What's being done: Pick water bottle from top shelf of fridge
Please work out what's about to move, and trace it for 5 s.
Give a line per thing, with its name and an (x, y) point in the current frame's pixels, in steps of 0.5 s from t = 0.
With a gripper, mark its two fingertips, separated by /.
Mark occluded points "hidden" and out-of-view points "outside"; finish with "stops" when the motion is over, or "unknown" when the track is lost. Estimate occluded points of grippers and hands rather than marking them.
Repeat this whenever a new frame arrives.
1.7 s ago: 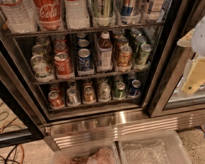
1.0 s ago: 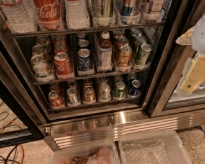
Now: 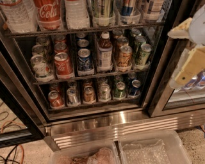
robot gripper with yellow fingers: (173, 86)/(168, 35) (161, 78)/(155, 28) (152, 74)/(146, 27) (146, 72)/(140, 27) (139, 69)/(140, 24) (128, 65)/(135, 20) (109, 59)/(122, 15) (106, 58)/(120, 15) (98, 54)/(117, 12) (85, 48)/(110, 11) (73, 41)/(106, 11)

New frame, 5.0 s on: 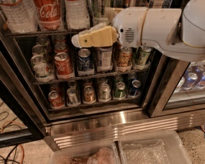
robot gripper with yellow fingers: (73, 41)/(106, 11) (72, 40)/(105, 10) (67, 38)/(102, 10) (60, 36)/(98, 10) (52, 33)/(93, 7) (52, 32)/(91, 7) (55, 31)/(95, 9) (57, 30)/(97, 10) (56, 29)/(93, 8) (56, 26)/(90, 4) (56, 25)/(89, 3)

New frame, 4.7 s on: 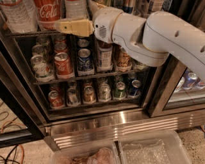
clear plastic water bottle: (77, 12) (77, 12) (77, 12) (77, 12) (77, 12) (76, 12) (75, 12) (75, 12) (75, 11) (76, 9) (75, 6)
robot gripper with yellow fingers: (56, 26)/(90, 3) (56, 25)/(89, 2) (56, 24)/(88, 2) (56, 23)/(88, 1) (56, 21)/(87, 0) (56, 18)/(85, 0) (61, 12)/(82, 1) (63, 10)/(81, 1) (65, 8)/(81, 0) (66, 6)/(82, 0) (65, 2)/(83, 0)

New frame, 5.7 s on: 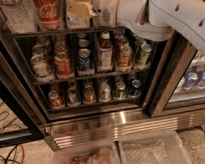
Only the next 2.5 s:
clear plastic water bottle: (76, 7) (78, 8) (79, 11) (82, 14) (85, 17) (89, 20)
robot gripper with yellow fingers: (67, 5)/(85, 0) (67, 6)/(87, 0) (70, 12)/(93, 2) (73, 20)/(98, 5) (76, 25)/(100, 9) (79, 31)/(102, 12)

